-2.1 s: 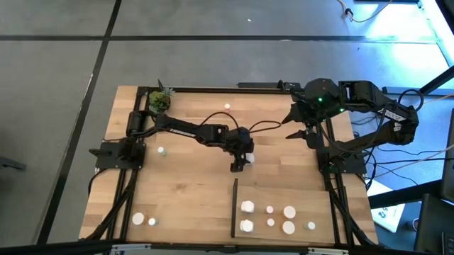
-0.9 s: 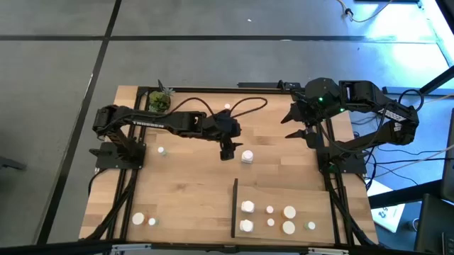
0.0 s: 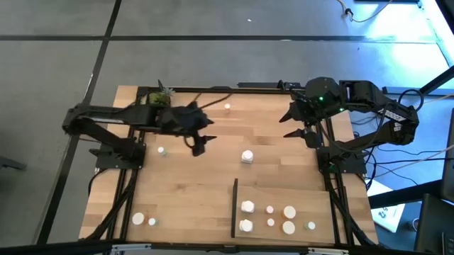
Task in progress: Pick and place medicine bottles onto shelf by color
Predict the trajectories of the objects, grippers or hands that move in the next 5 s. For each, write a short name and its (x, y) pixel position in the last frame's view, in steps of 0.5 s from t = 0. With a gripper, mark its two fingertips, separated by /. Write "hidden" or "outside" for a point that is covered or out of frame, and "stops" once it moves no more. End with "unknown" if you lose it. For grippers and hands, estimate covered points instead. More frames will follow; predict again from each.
robot's left gripper: (214, 124)/(217, 137) (202, 124)/(205, 137) stops
robot's right gripper: (284, 137)/(280, 123) (280, 135)/(277, 121) (274, 137)/(272, 124) (260, 151)/(259, 138) (252, 160)/(252, 149) (248, 160)/(248, 148) (247, 161)/(247, 150) (245, 159)/(245, 151) (247, 162)/(246, 154) (247, 169)/(246, 161) (253, 183)/(251, 174)

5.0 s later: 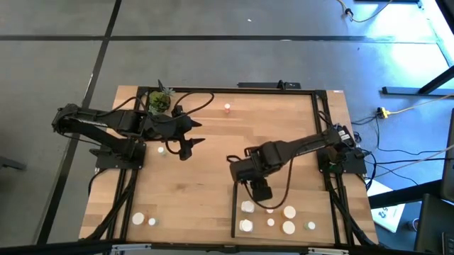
robot's left gripper: (202, 126)/(205, 139) (202, 126)/(205, 139) (202, 127)/(205, 140) (202, 128)/(205, 142) (202, 128)/(205, 142) (202, 128)/(205, 142) (202, 128)/(205, 142) (202, 128)/(205, 142) (202, 129)/(203, 143) (196, 132)/(198, 144) (175, 133)/(182, 143)
robot's right gripper: (253, 183)/(251, 174) (249, 190)/(247, 181) (246, 195)/(245, 186) (248, 195)/(247, 186) (248, 196)/(247, 186) (249, 197)/(248, 186) (249, 198)/(248, 186) (247, 198)/(245, 186) (247, 194)/(246, 182) (245, 182)/(245, 168) (243, 170)/(244, 156)

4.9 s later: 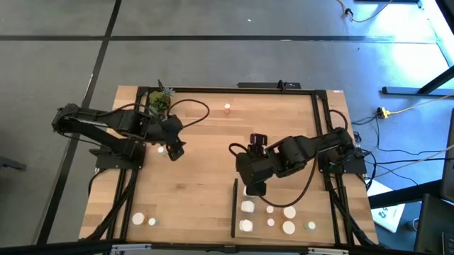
robot's left gripper: (180, 133)/(185, 143) (166, 141)/(175, 147) (158, 144)/(169, 148) (157, 147)/(168, 150) (156, 148)/(167, 151) (157, 148)/(167, 150) (159, 149)/(165, 150) (160, 150)/(165, 151) (175, 146)/(179, 148) (200, 129)/(203, 132) (223, 130)/(225, 134)
robot's right gripper: (244, 172)/(245, 158) (243, 168)/(244, 154) (243, 169)/(243, 154) (243, 169)/(243, 155) (243, 169)/(242, 155) (241, 169)/(241, 155) (239, 170)/(239, 155) (239, 170)/(239, 155) (244, 158)/(245, 143) (260, 136)/(261, 122) (265, 137)/(265, 122)

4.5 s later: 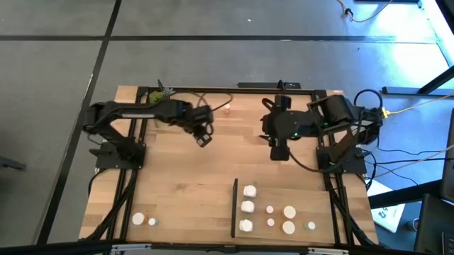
robot's left gripper: (200, 129)/(203, 132) (223, 130)/(225, 134) (228, 131)/(229, 135) (229, 131)/(230, 135) (229, 135)/(230, 139) (228, 135)/(230, 139) (228, 135)/(230, 139) (228, 135)/(230, 140) (228, 134)/(231, 143) (228, 127)/(233, 139) (215, 122)/(221, 135)

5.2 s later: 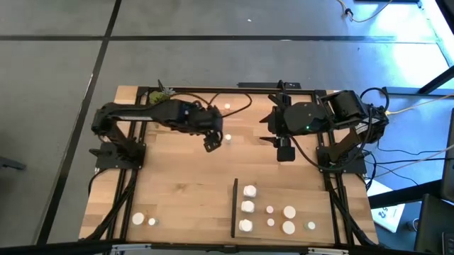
robot's left gripper: (211, 122)/(217, 134) (189, 128)/(197, 140) (180, 129)/(189, 140) (177, 125)/(186, 136) (173, 119)/(182, 131) (169, 117)/(178, 128) stops
robot's right gripper: (261, 139)/(260, 123) (257, 138)/(257, 122) (251, 137)/(251, 122) (238, 141)/(238, 129) (228, 142)/(227, 132) (227, 138)/(227, 129) (228, 141)/(228, 131) stops

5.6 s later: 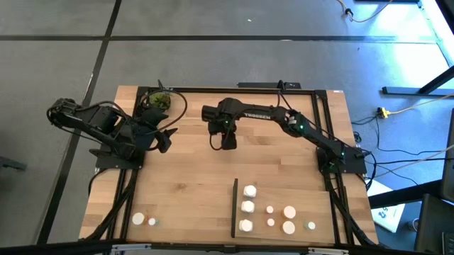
robot's left gripper: (169, 117)/(178, 129) (169, 117)/(178, 129) (173, 117)/(182, 129) (186, 121)/(194, 134) (218, 128)/(222, 143) (225, 134)/(227, 149) (227, 142)/(226, 158) (227, 146)/(225, 162) stops
robot's right gripper: (228, 140)/(228, 135) (232, 137)/(232, 131) (246, 127)/(247, 121) (278, 138)/(279, 132) (307, 164)/(308, 159) (320, 184)/(323, 180) (315, 196)/(319, 193) (310, 209)/(315, 206) (307, 211)/(312, 208) stops

